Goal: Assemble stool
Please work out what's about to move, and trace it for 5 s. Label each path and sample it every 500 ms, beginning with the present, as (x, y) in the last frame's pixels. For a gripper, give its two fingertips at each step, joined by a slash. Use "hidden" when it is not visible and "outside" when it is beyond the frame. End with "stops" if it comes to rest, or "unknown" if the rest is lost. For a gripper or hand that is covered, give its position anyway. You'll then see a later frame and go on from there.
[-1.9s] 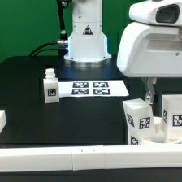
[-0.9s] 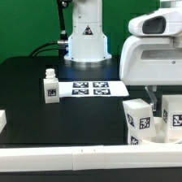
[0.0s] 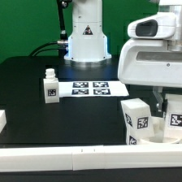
white stool leg: (138, 119) (138, 119) (137, 118) (138, 114) (142, 109) (139, 115) (137, 119) stops
round white stool seat: (155, 136) (156, 136) (156, 136) (156, 134) (155, 131) (155, 134) (155, 136) stops
gripper: (167, 112)/outside (167, 111)/outside (169, 110)/(179, 117) (175, 111)/(173, 116) outside/(177, 115) outside/(177, 116) outside (176, 93)/outside (174, 97)/outside (180, 98)/outside (174, 103)/outside

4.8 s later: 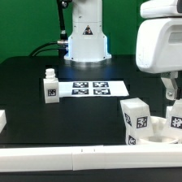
white stool leg: (175, 120) (175, 120) (174, 120) (167, 120) (156, 121) (145, 121) (139, 121) stops
white stool leg: (137, 119) (137, 119) (138, 114) (141, 109) (145, 108) (149, 107) (151, 107) stops
gripper: (177, 99)/outside (169, 116)/outside (173, 116)/outside (162, 115)/(178, 114) (148, 115)/(169, 117) (141, 115)/(156, 121) (139, 113)/(150, 120) (122, 87)/(143, 94) (121, 87)/(142, 95) (95, 77)/(117, 81) (90, 79)/(119, 81)

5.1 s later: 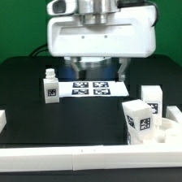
white stool leg: (51, 88) (51, 88) (51, 88) (51, 88) (51, 88) (51, 88) (51, 88) (54, 80) (56, 77) (62, 94) (59, 107)
gripper: (84, 80)/(115, 82) (60, 82)/(92, 81) (46, 82)/(75, 80) (45, 85)/(73, 82) (37, 84)/(63, 83) (40, 85)/(66, 87) (41, 89)/(66, 91) (46, 89)/(59, 90) (49, 76)/(63, 76) (54, 94)/(69, 95) (48, 101)/(63, 104)

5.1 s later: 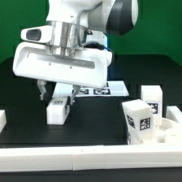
white stool leg: (58, 110) (59, 109) (59, 109) (59, 109) (59, 109) hidden (63, 93) (64, 87) (87, 70) (137, 56) (168, 65)
gripper: (49, 102)/(64, 104) (42, 92)/(71, 95) (47, 90)/(76, 92) (46, 97)/(75, 93) (43, 101)/(72, 103) (48, 112)/(77, 113) (54, 108)/(69, 108) (55, 84)/(72, 85) (86, 64)/(105, 64) (112, 54)/(133, 54) (168, 59)/outside

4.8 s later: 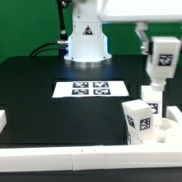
white stool leg: (162, 62) (175, 71) (176, 87) (176, 102) (177, 109) (177, 111) (176, 114) (176, 115) stops
gripper: (150, 55)/(172, 54) (167, 62)/outside (170, 80)/outside (169, 94)/outside (172, 101)/outside (174, 103)/outside (169, 108)/outside (171, 111)/outside (163, 107)/outside (156, 104)/outside (165, 106)/outside

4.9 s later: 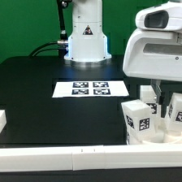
white stool leg: (176, 116) (175, 116) (173, 115) (172, 115) (165, 115) (161, 115) stops
white stool leg: (138, 121) (138, 120) (138, 119) (137, 119) (131, 119) (128, 119) stops
white stool leg: (150, 107) (153, 107) (155, 106) (157, 106) (152, 106) (149, 106) stops
round white stool seat: (156, 136) (156, 136) (156, 136) (156, 136) (151, 136) (148, 136) stops
gripper: (163, 105)/outside (171, 106)/outside (166, 104)/(180, 110) (167, 103)/(172, 110) outside/(180, 107) (178, 96)/outside (168, 89)/outside (161, 83)/outside (154, 88)/outside (158, 93)/outside (149, 106)/(176, 98)

